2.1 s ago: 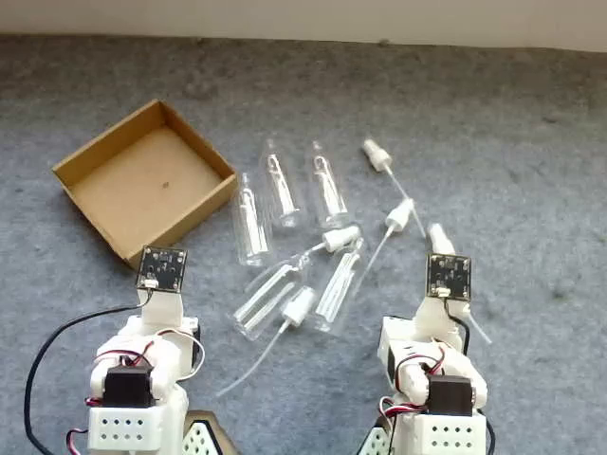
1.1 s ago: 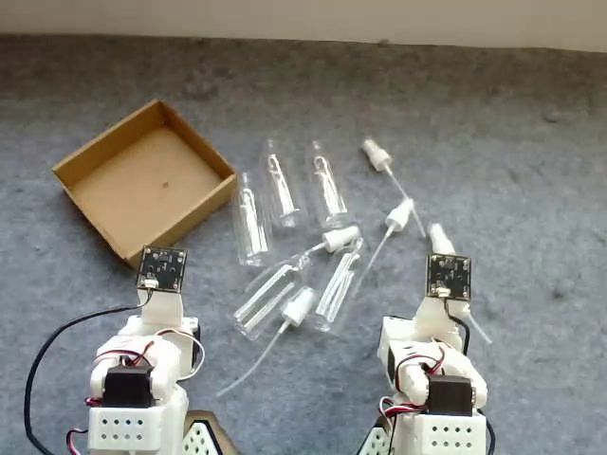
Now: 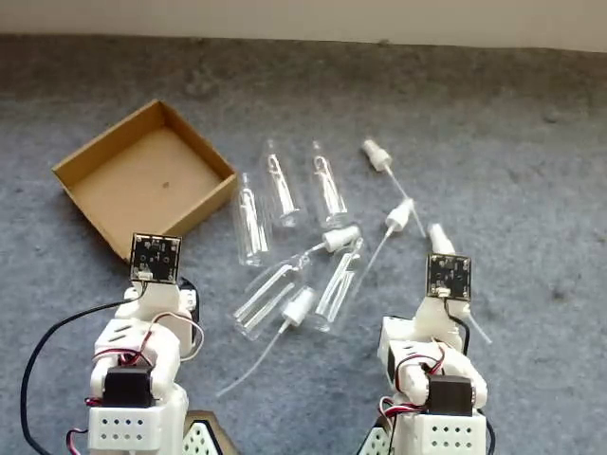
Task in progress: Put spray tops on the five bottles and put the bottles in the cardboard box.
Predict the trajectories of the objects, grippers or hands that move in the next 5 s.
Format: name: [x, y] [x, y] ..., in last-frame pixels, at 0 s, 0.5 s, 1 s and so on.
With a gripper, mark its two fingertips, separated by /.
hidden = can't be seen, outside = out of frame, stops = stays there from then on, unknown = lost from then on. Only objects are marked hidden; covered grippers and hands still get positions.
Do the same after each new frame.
left gripper: [169, 279]/[181, 278] [170, 303]/[183, 303] [175, 322]/[187, 322] [179, 333]/[191, 334] [178, 328]/[190, 329] [173, 318]/[185, 318] [168, 306]/[181, 307] [174, 286]/[186, 290] [193, 270]/[206, 277] [231, 265]/[250, 279] [255, 266]/[283, 288]

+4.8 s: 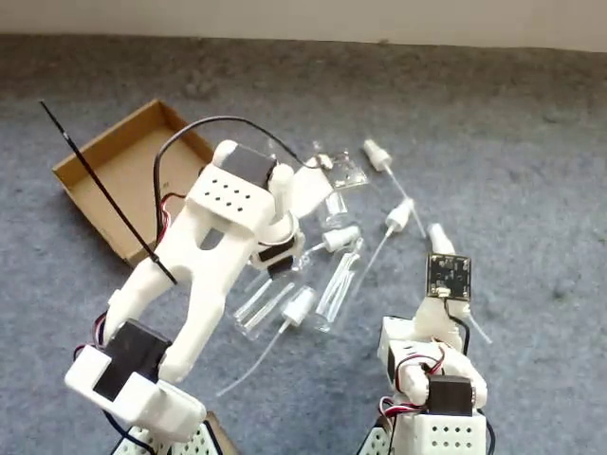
clear plastic bottle: [270, 297] [270, 297] [269, 298] [267, 302] [265, 305] [255, 306] [249, 306] hidden hidden hidden hidden
white spray top with tube: [281, 330] [281, 330] [282, 331] [286, 335] [290, 339] [286, 319] [284, 309] [282, 301] [279, 276] [282, 284] [283, 287]
left gripper: [254, 262]/[276, 280] [257, 273]/[293, 302] [257, 282]/[301, 317] [256, 285]/[298, 321] [254, 288]/[295, 326] [261, 292]/[291, 328] [270, 297]/[288, 325] [271, 297]/[280, 311] [245, 272]/[256, 282] [225, 273]/[236, 280] [188, 274]/[200, 277]

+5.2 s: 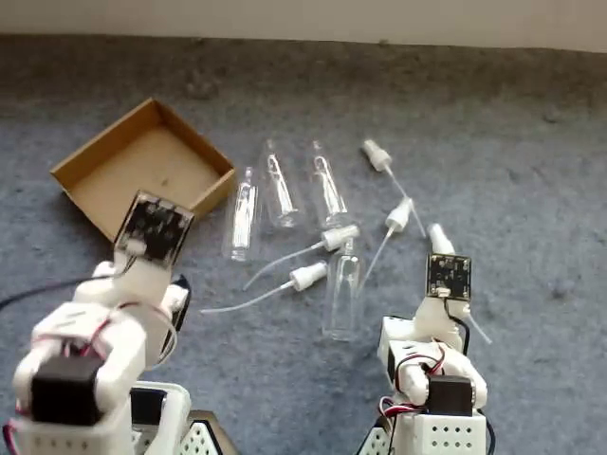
left gripper: [169, 275]/[182, 276] [155, 299]/[168, 300] [160, 315]/[172, 317] [165, 332]/[177, 334] [169, 345]/[180, 348] stops

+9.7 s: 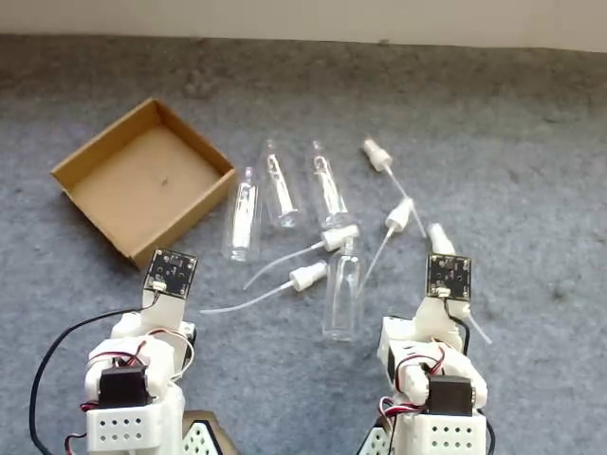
clear plastic bottle: hidden hidden hidden hidden hidden hidden [249, 452] [245, 449] [244, 447] [246, 403] [249, 338]

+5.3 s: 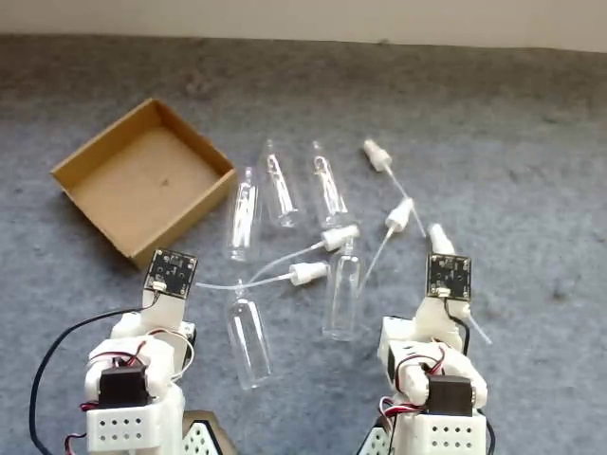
left gripper: [169, 345]/[180, 348] [169, 345]/[180, 348] [169, 345]/[180, 348] [163, 324]/[175, 325] [158, 293]/[174, 292] [168, 294]/[188, 294] [177, 296]/[203, 297] [189, 306]/[230, 302] [201, 321]/[266, 309] [210, 331]/[288, 315] [212, 332]/[288, 318]

